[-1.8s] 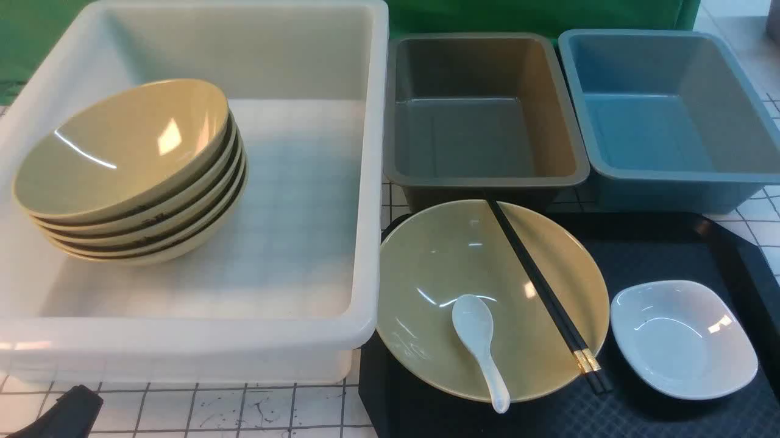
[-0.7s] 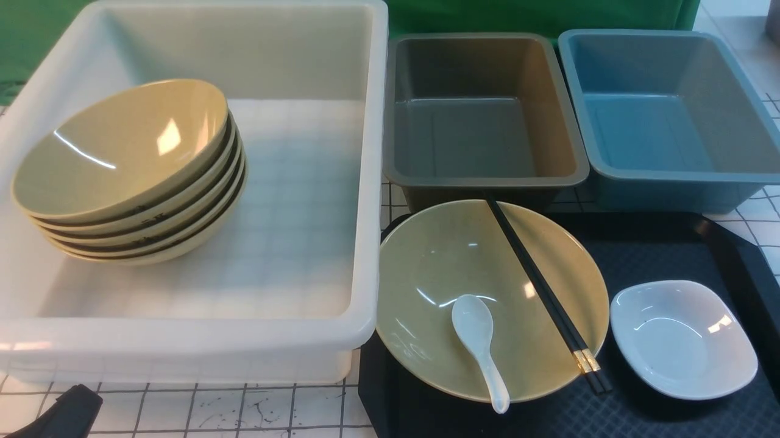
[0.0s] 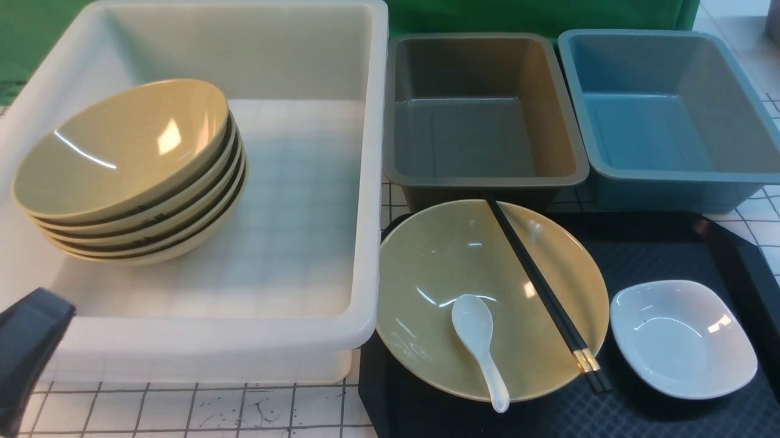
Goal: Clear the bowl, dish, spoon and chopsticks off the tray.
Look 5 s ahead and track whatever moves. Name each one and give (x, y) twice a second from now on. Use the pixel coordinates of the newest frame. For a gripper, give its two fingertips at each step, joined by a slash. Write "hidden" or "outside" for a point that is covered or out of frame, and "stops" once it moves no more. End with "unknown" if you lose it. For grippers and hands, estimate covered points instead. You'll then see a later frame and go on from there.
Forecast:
small white dish: (684, 339) (684, 339) (684, 339) (684, 339) (684, 339) (684, 339) (686, 339) (698, 317) (763, 304) (401, 177) (311, 187)
robot's left gripper: (55, 308)/(55, 308) (228, 324)/(228, 324) (353, 330)/(353, 330) (411, 230)/(411, 230) (386, 215)/(386, 215) (374, 213)/(374, 214) (374, 213)/(374, 214) (375, 221)/(375, 221) (357, 285)/(357, 285) (111, 208)/(111, 208) outside
robot's right gripper: outside outside outside (700, 396)/(719, 373) (639, 374)/(673, 329) (629, 373)/(658, 327) (627, 363)/(655, 322) (631, 346)/(639, 327) (714, 304)/(718, 300) (445, 112)/(447, 103) (249, 219)/(249, 213)

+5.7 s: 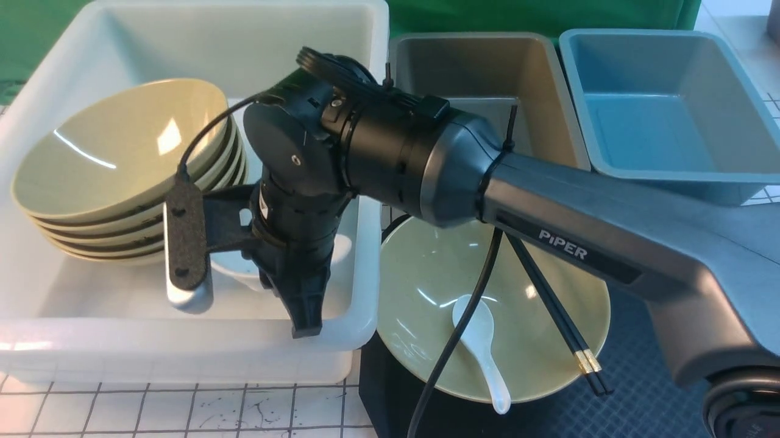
small white dish: (280, 249) (280, 265) (284, 285) stops
black chopsticks: (548, 297) (548, 297) (548, 297) (548, 297) (549, 297) (549, 297) (556, 264) (610, 122) (616, 110) (610, 138) (619, 134)
robot's left gripper: outside outside outside (126, 263)/(126, 263) (371, 257)/(371, 257) (384, 263)/(384, 263) (365, 258)/(365, 258) (331, 59)/(331, 59) (356, 120)/(356, 120) (356, 173)/(356, 173) (304, 243)/(304, 243)
robot's right gripper: (267, 263)/(266, 257) (265, 264)/(265, 242) (250, 234)/(257, 188) (481, 72)/(490, 63) (559, 276)/(600, 253) (513, 284)/(556, 264) (523, 269)/(531, 264) (621, 65)/(629, 64) (619, 97)/(631, 98) (633, 13)/(669, 14) (563, 189)/(599, 186)

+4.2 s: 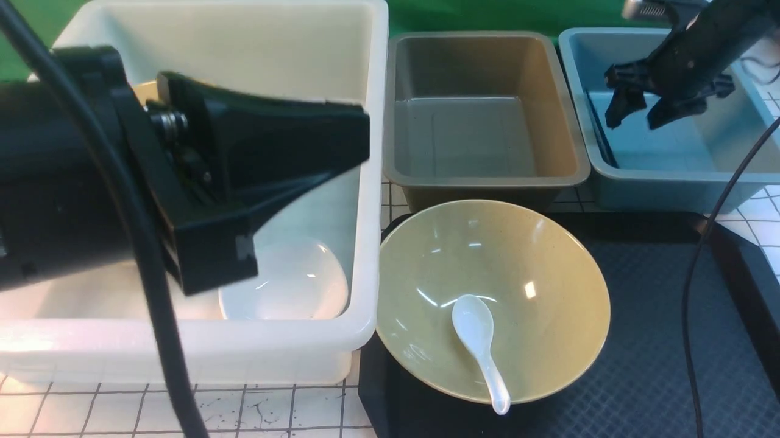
black chopsticks: (606, 140) (615, 136) (623, 133) hidden (623, 133) stops
white soup spoon: (480, 348) (480, 348) (480, 348) (481, 351) (484, 325) (485, 188) (460, 99) (434, 134) stops
robot's left gripper: (357, 135)/(357, 135) (336, 214)/(336, 214) (296, 242)/(296, 242) (287, 242)/(288, 242) (287, 242)/(287, 242) (286, 202)/(286, 202) (274, 116)/(274, 116) (275, 138)/(276, 138) (371, 233)/(371, 233) (528, 356)/(529, 356) (538, 359)/(580, 417)
robot's right gripper: (615, 96)/(651, 100) outside (490, 288)/(548, 280) (441, 344)/(495, 333) (449, 334)/(466, 328) (481, 126)/(487, 124) (465, 77)/(471, 77) (461, 84)/(495, 78) outside outside outside

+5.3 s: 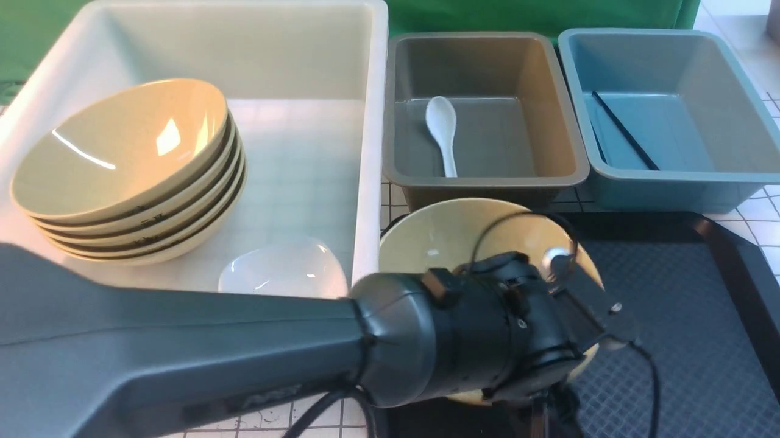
large beige bowl: (490, 301) (444, 304) (263, 211) (83, 118) (116, 137) stops
robot's left gripper: (517, 375)/(537, 409) (655, 372)/(657, 375) (316, 66)/(318, 67) (187, 101)/(189, 103) (203, 131)/(214, 139) (183, 86)/(234, 97) (135, 244)/(135, 244) (162, 343)/(162, 343) outside outside outside

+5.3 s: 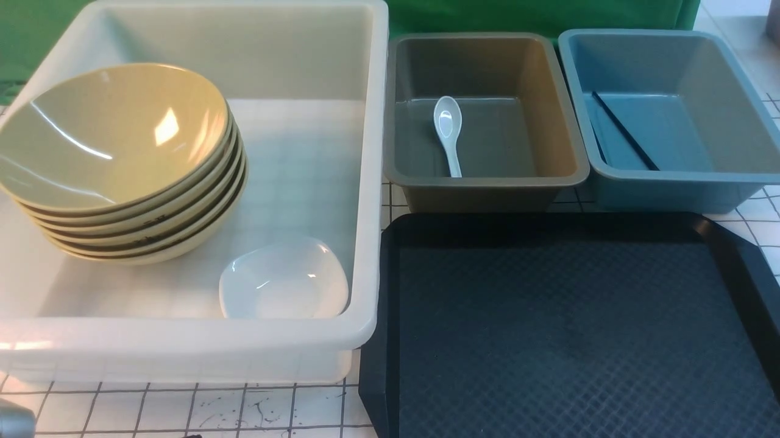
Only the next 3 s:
robot's left gripper: outside (152, 400)/(152, 400) (88, 403)/(88, 403) stops

